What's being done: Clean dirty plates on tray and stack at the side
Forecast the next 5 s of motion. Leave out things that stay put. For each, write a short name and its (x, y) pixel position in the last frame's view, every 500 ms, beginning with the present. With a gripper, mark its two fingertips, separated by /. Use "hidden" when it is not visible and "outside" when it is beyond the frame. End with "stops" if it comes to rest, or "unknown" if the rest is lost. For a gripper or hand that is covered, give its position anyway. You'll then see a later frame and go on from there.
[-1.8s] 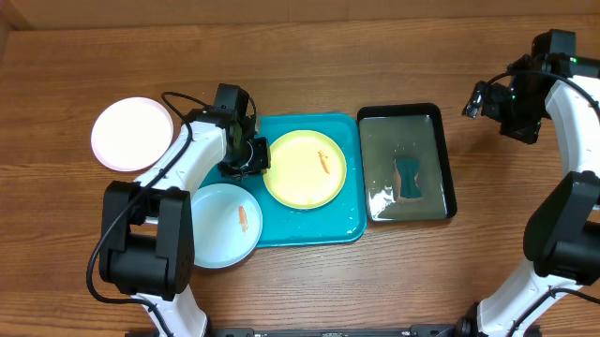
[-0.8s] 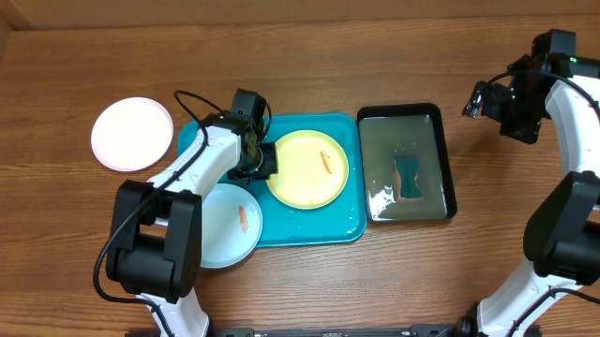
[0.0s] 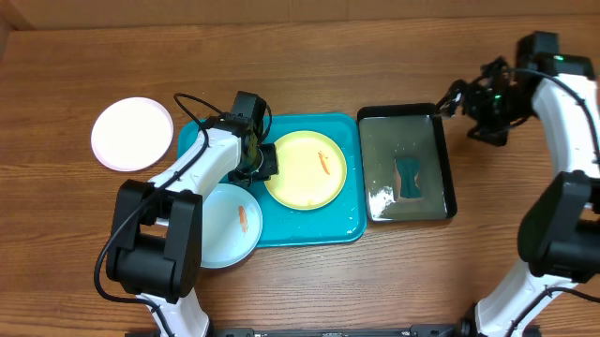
robot's right gripper: (430, 117)/(465, 137) (401, 134)/(443, 140) (389, 142)/(432, 145) (390, 153)/(432, 156) (384, 161)/(426, 160) (387, 165)/(426, 164) (398, 186)/(415, 187) (404, 186)/(406, 186) (404, 177)/(404, 177) stops

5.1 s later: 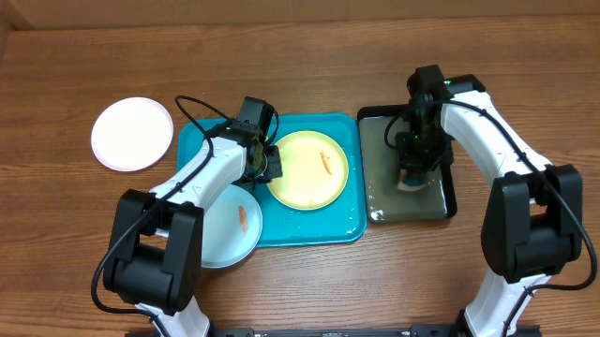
green sponge: (412, 173) (413, 168) (385, 138) (351, 146) (331, 158) (327, 162) (316, 171) (305, 179) (355, 153) (405, 127) (412, 159)
robot's right gripper: (410, 174)/(410, 174) (412, 169)/(412, 169) (391, 129)/(391, 129) (332, 159)/(332, 159) (328, 163)/(328, 163) (331, 164)/(331, 164) (327, 167)/(327, 167) (305, 189)/(305, 189) (316, 150)/(316, 150) (403, 131)/(403, 131) (408, 154)/(424, 155)

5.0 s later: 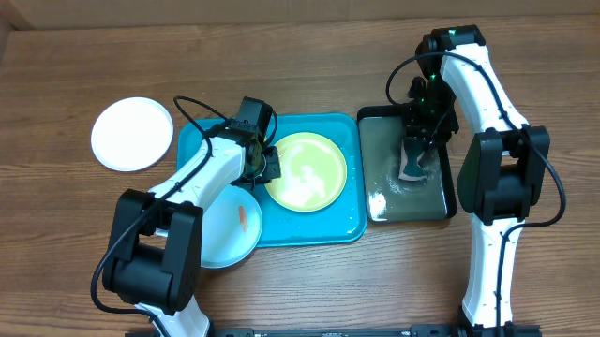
yellow plate: (306, 172) (306, 172) (306, 172) (306, 172) (307, 171) (298, 139) (327, 112) (379, 119) (409, 115) (413, 104) (395, 121)
robot's left gripper: (262, 176)/(264, 175) (260, 176)/(266, 175) (261, 175)/(265, 174) (262, 174)/(265, 174) (263, 176)/(263, 176) (251, 138)/(251, 138) (275, 107)/(275, 106) (340, 115)/(340, 115) (373, 107)/(374, 107) (392, 100)/(392, 100) (376, 106)/(376, 106)
robot's right gripper: (408, 154)/(424, 155) (441, 132)/(465, 137) (465, 125)/(507, 142) (469, 95)/(509, 110) (470, 89)/(510, 104) stops

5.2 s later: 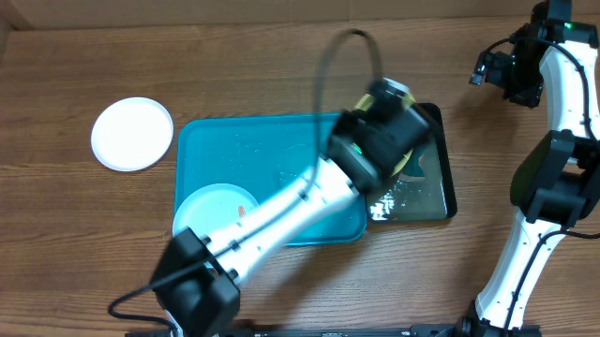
yellow plate: (385, 134) (271, 112) (137, 117) (116, 122) (124, 127) (131, 133) stops
robot's left gripper: (352, 115)/(352, 115) (223, 119)/(223, 119) (84, 149)/(84, 149) (76, 146)/(76, 146) (83, 157)/(87, 150) (110, 175)/(129, 148) (153, 192)/(178, 167) (161, 237)/(191, 215) (164, 254)/(197, 229) (166, 244)/(186, 228) (171, 241)/(180, 234)

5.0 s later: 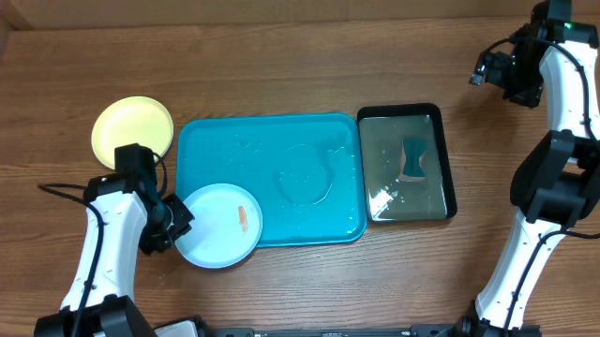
light blue plate: (217, 226) (217, 226) (242, 202) (261, 192) (281, 182) (292, 177) stops
robot's left gripper: (171, 241)/(180, 234) (179, 259)/(184, 255) (205, 224)/(205, 223) (244, 191)/(244, 191) (247, 198)/(259, 190) (238, 179)/(249, 175) (242, 187)/(252, 184) (246, 185)/(250, 184) (247, 185)/(251, 184) stops
robot's right gripper: (470, 89)/(510, 104) (470, 89)/(510, 104) (470, 89)/(510, 104) (470, 89)/(510, 104) (470, 89)/(510, 104) (470, 89)/(510, 104) (470, 89)/(510, 104) (470, 89)/(510, 104) (470, 89)/(510, 104) (467, 89)/(506, 104) (452, 110)/(480, 123)

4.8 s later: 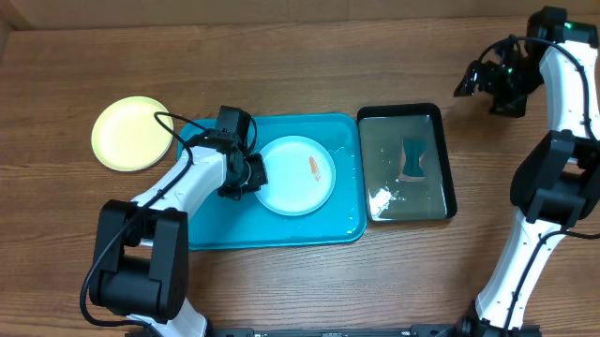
robot's right gripper: (455, 101)/(488, 116) (437, 113)/(469, 127) (420, 118)/(447, 130) (411, 118)/(443, 123) (409, 133)/(438, 136) (403, 158)/(423, 160) (406, 165)/(425, 167) (410, 166)/(419, 168) stops

